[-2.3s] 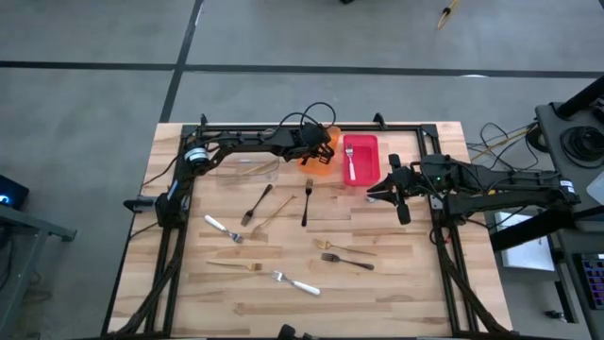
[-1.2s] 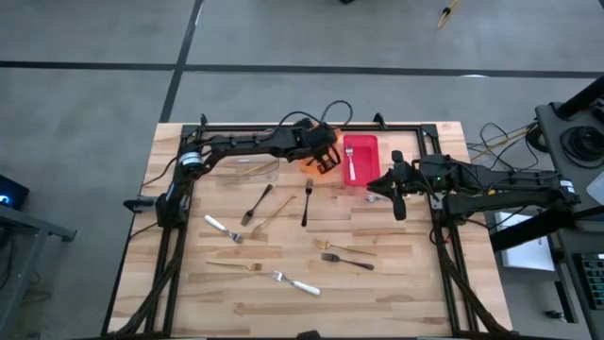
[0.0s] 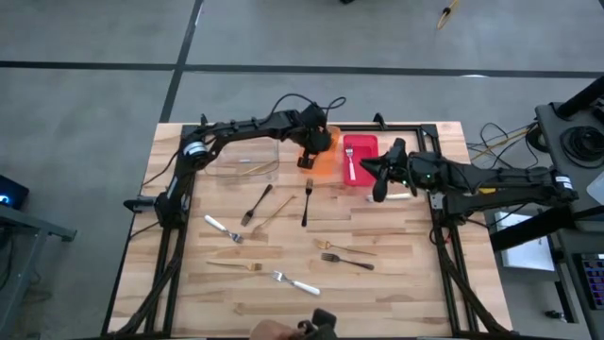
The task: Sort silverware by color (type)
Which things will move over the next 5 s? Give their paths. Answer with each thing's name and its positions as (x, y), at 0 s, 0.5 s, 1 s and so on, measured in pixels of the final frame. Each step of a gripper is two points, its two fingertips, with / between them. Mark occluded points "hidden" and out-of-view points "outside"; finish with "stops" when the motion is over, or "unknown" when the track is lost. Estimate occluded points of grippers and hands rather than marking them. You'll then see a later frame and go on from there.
robot's left gripper: (324, 149)/(324, 149) (325, 149)/(325, 149) (326, 143)/(326, 143) (326, 135)/(326, 140) (320, 129)/(320, 134) (300, 140)/(301, 144) (284, 147)/(284, 151) (271, 155)/(271, 159) (265, 153)/(265, 158) stops
robot's right gripper: (359, 163)/(360, 161) (359, 147)/(360, 145) (363, 135)/(364, 133) (361, 134)/(363, 132) (351, 152)/(352, 150) (340, 170)/(341, 168) (338, 198)/(339, 197) (337, 240)/(338, 238) (342, 253)/(343, 251) (341, 250)/(343, 244) (343, 254)/(344, 245)

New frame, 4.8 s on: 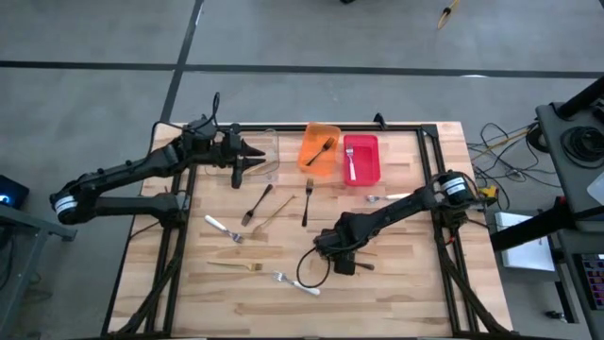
gold fork: (343, 248) (343, 249) hidden (310, 207) (291, 186) (276, 167) (263, 153) (256, 158) stops
robot's left gripper: (265, 155)/(265, 159) (265, 155)/(265, 160) (265, 154)/(265, 159) (263, 139)/(264, 144) (248, 119)/(250, 124) (234, 106)/(237, 111) (219, 97)/(223, 101) (223, 98)/(227, 102) (234, 119)/(236, 123) (226, 131)/(232, 137) (232, 143)/(239, 148)
robot's right gripper: (343, 253)/(344, 243) (342, 251)/(342, 248) (341, 247)/(341, 246) (323, 219)/(323, 218) (280, 181)/(280, 181) (256, 150)/(257, 149) (249, 148)/(249, 148) (247, 154)/(246, 154) (248, 153)/(248, 153) (250, 150)/(250, 150) (251, 148)/(251, 147)

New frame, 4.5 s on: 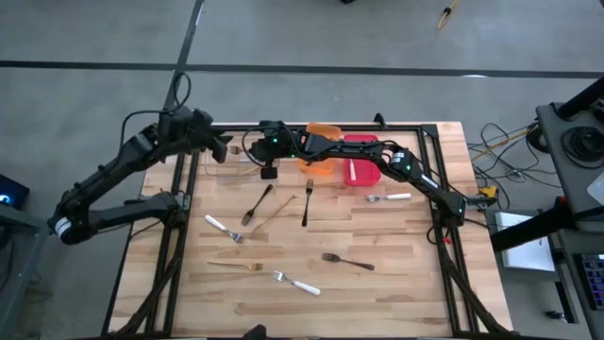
robot's left gripper: (226, 131)/(232, 137) (232, 143)/(239, 148) (231, 146)/(238, 150) (233, 146)/(236, 147) (233, 145)/(233, 145) (231, 144)/(231, 144) (227, 147)/(227, 147) (227, 147)/(227, 147) (224, 148)/(227, 149) (222, 148)/(229, 150) (220, 143)/(227, 147)
robot's right gripper: (250, 150)/(250, 150) (251, 148)/(251, 147) (251, 148)/(251, 148) (251, 148)/(251, 148) (251, 148)/(251, 148) (250, 151)/(251, 143) (253, 146)/(255, 139) (267, 146)/(268, 140) (281, 142)/(281, 139) (304, 143)/(304, 139) (321, 152)/(322, 149)

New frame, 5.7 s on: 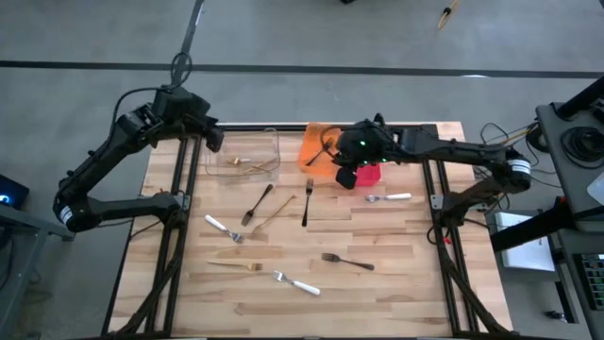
robot's left gripper: (220, 122)/(227, 128) (239, 135)/(243, 143) (246, 148)/(246, 158) (248, 153)/(247, 162) (250, 158)/(249, 167) (251, 160)/(251, 169) (252, 161)/(252, 168) (251, 165)/(251, 169) (249, 167)/(249, 167) (246, 158)/(246, 158) (245, 149)/(245, 149)

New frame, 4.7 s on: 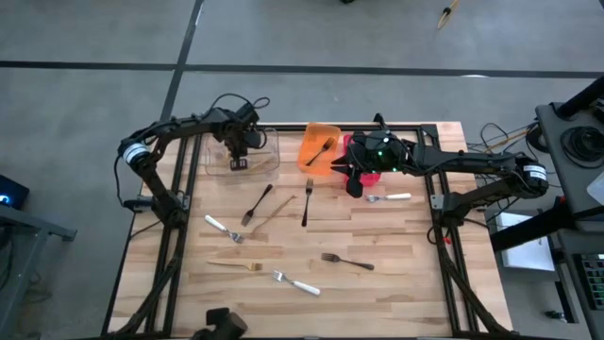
robot's left gripper: (244, 154)/(244, 154) (244, 149)/(244, 149) (244, 148)/(245, 150) (243, 163)/(243, 165) (244, 169)/(244, 170) (244, 168)/(245, 171) (247, 165)/(248, 169) (248, 167)/(249, 171) (246, 169)/(247, 173) (246, 171)/(246, 171) (247, 164)/(247, 164)

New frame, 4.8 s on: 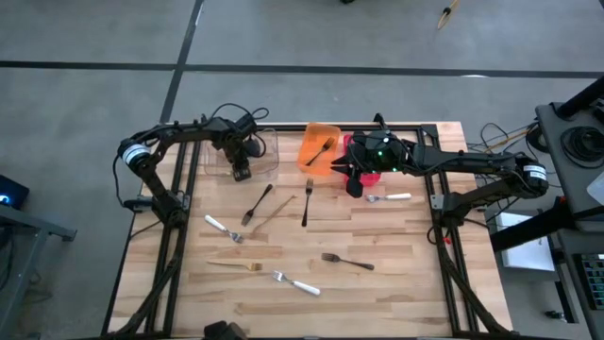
robot's left gripper: (245, 168)/(245, 168) (242, 159)/(242, 159) (245, 153)/(245, 153) (247, 152)/(247, 153) (246, 152)/(247, 155) (251, 146)/(252, 149) (267, 150)/(267, 153) (275, 158)/(275, 161) (277, 156)/(277, 159) (277, 155)/(277, 158) (280, 150)/(280, 153)
robot's right gripper: (331, 168)/(331, 164) (331, 168)/(331, 164) (331, 167)/(331, 164) (331, 167)/(331, 164) (331, 167)/(331, 164) (331, 168)/(331, 164) (330, 167)/(331, 164) (345, 189)/(346, 187) (384, 203)/(385, 200) stops

